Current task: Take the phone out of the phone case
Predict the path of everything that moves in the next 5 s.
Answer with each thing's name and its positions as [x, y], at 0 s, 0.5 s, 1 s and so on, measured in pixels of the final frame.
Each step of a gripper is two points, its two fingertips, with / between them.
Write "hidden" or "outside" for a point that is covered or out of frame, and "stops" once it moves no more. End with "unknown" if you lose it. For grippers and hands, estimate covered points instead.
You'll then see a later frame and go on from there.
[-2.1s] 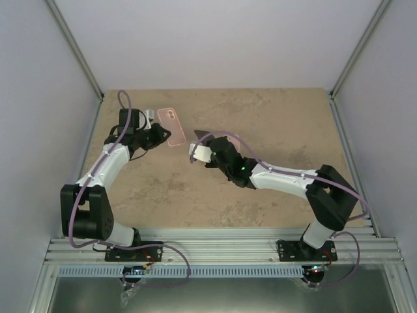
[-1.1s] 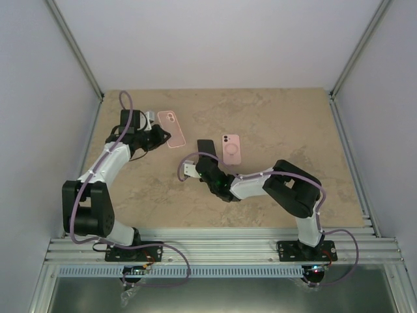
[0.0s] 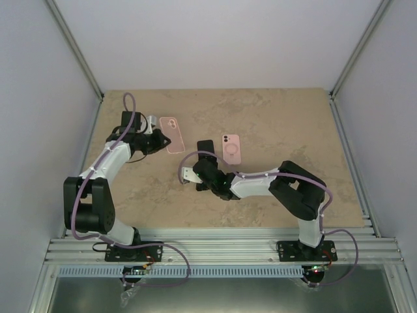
pink phone case: [172, 135] [177, 145] [180, 157] [184, 157] [188, 156] stops
robot's left gripper: [168, 142]/[170, 141] [172, 151]/[173, 151] [176, 163]/[177, 162] [181, 162]/[182, 162] [183, 162]/[184, 161] [183, 160]/[189, 158] [170, 158]/[188, 153] [150, 136]/[172, 133] [132, 134]/[157, 130] stops
robot's right gripper: [199, 177]/[201, 156] [202, 162]/[210, 137] [221, 147]/[234, 126] [223, 146]/[236, 126] [223, 147]/[236, 127] [223, 147]/[236, 127] [226, 136]/[244, 122] [227, 131]/[249, 124] [220, 149]/[241, 144] [221, 157]/[241, 152] [223, 154]/[241, 152]

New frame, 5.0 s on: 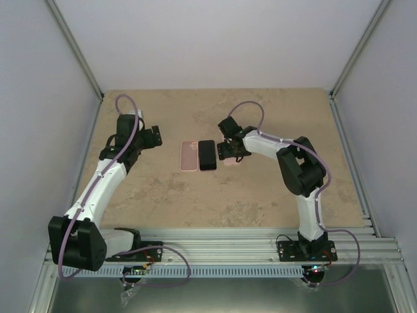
pink phone case: [231, 149] [237, 148] [236, 138] [224, 138] [218, 156] [215, 167] [211, 176] [209, 183] [216, 178] [220, 172] [223, 166]
black-screened phone: [231, 149] [237, 148] [236, 138] [224, 138] [218, 156] [215, 167] [211, 176] [209, 183] [216, 178] [220, 172] [223, 167]
robot's left gripper: [134, 135]/[158, 131] [145, 135]/[168, 134] [165, 130]/[184, 137] [179, 128]/[191, 141] [178, 138]/[177, 168] [193, 151]/[184, 172] [199, 170]/[195, 177] [198, 174]/[197, 177] [205, 171]/[203, 174] [211, 165]/[210, 168] [210, 166]/[210, 168]
robot's right gripper: [222, 155]/[241, 152] [229, 154]/[247, 151] [229, 143]/[247, 137] [223, 148]/[235, 134] [220, 167]/[224, 152] [216, 184]/[215, 168] [215, 190]/[210, 175] [217, 190]/[212, 175] [221, 179]/[217, 161] [219, 178]/[219, 168] [219, 173]/[219, 171]

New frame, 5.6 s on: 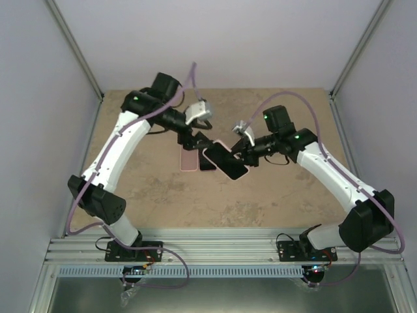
pink phone case: [225, 160] [234, 124] [233, 110] [228, 111] [227, 115] [228, 126] [231, 131] [236, 125] stops
black-screened phone: [225, 160] [234, 124] [233, 110] [228, 112] [227, 115] [228, 126] [231, 131] [236, 125] stops
robot's left gripper: [211, 128]/[213, 145] [193, 110]/[200, 117] [216, 118]/[218, 124] [224, 123]/[225, 125] [225, 124]/[225, 125] [224, 136]/[225, 137] [224, 139]/[225, 142] [214, 135]/[215, 141] [219, 140]/[220, 145] [219, 138]/[220, 143] [219, 138]/[220, 142]
robot's right gripper: [225, 158]/[225, 156] [239, 114]/[239, 113] [235, 106]/[235, 105] [232, 108]/[231, 107] [228, 110]/[228, 110] [231, 122]/[231, 120] [232, 127]/[232, 126] [239, 120]/[239, 120] stops

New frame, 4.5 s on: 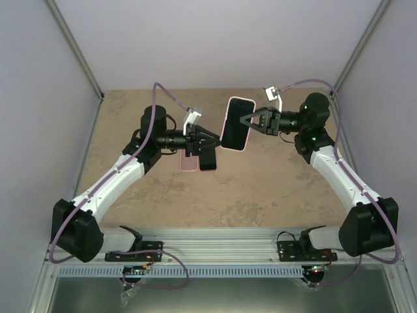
pink phone case: [238, 124] [239, 124] [239, 124] [235, 128] [230, 134] [227, 136] [226, 134] [220, 123] [212, 120] stops
black-screened phone: [238, 124] [239, 124] [239, 124] [235, 128] [230, 134] [227, 136] [226, 134] [220, 123] [212, 120] stops
robot's left gripper: [219, 138]/[220, 143] [219, 138]/[220, 142] [219, 137]/[220, 141] [220, 140]/[221, 142] [220, 143]/[221, 145] [220, 145]/[220, 146] [219, 142]/[219, 143] [214, 131]/[214, 132] [207, 128]/[208, 127] stops
robot's right gripper: [241, 119]/[240, 118] [241, 119]/[241, 119] [242, 119]/[241, 119] [238, 123]/[237, 122] [232, 130]/[232, 129] [228, 136]/[228, 135] [228, 139]/[228, 136] [232, 127]/[236, 118] [218, 129]/[230, 108] [206, 137]/[215, 117] [204, 142]/[211, 123]

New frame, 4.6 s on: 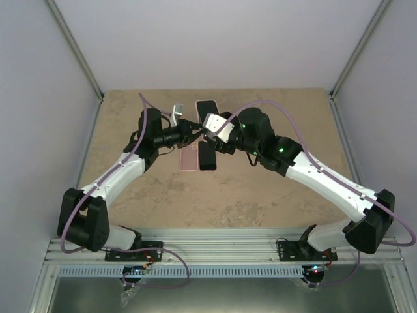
pink phone case: [210, 121] [210, 122] [210, 122] [210, 121] [210, 121] [209, 122] [203, 125] [191, 127] [175, 131] [164, 145] [167, 156]
black-screened phone: [210, 121] [210, 121] [210, 121] [210, 121] [210, 120] [209, 122] [210, 122] [213, 118] [217, 121] stops
robot's left gripper: [206, 129]/[206, 128] [206, 129]/[207, 128] [207, 129]/[207, 128] [206, 129]/[206, 128] [206, 127]/[206, 126] [204, 129]/[205, 128] [203, 134]/[203, 133] [189, 137]/[190, 136] [167, 136]/[169, 136] [158, 159]/[159, 159] [162, 162]/[163, 162]
robot's right gripper: [206, 137]/[214, 117] [205, 142]/[211, 123] [207, 137]/[212, 124] [207, 134]/[208, 130] [208, 130]/[209, 126] [207, 128]/[207, 127] [208, 130]/[208, 128] [213, 122]/[213, 120] [222, 123]/[223, 122] stops

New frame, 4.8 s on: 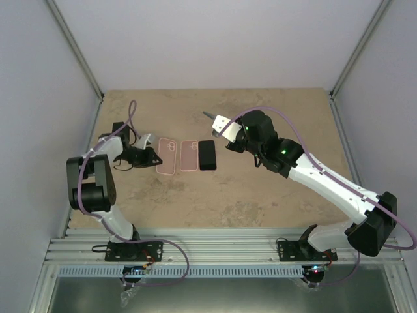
black-screened phone: [219, 123] [218, 123] [218, 124] [218, 124] [215, 117] [211, 109] [201, 111] [196, 113] [195, 113] [194, 114] [196, 120]
robot's left gripper: [160, 162]/[161, 162] [162, 163]/[163, 162] [163, 163]/[164, 162] [157, 159]/[167, 156] [147, 127]/[164, 122] [165, 113]/[172, 102] [185, 113]/[189, 102] [189, 113]/[190, 109] [190, 112]/[190, 111] [189, 111]/[189, 110] [190, 119]/[191, 119]
robot's right gripper: [224, 125]/[225, 123] [224, 125]/[225, 124] [223, 126]/[224, 125] [223, 127]/[224, 125] [222, 120]/[223, 118] [212, 113]/[212, 112] [200, 123]/[201, 121] [195, 128]/[195, 126] [197, 133]/[198, 123] [192, 149]/[196, 124] [216, 137]/[225, 113]

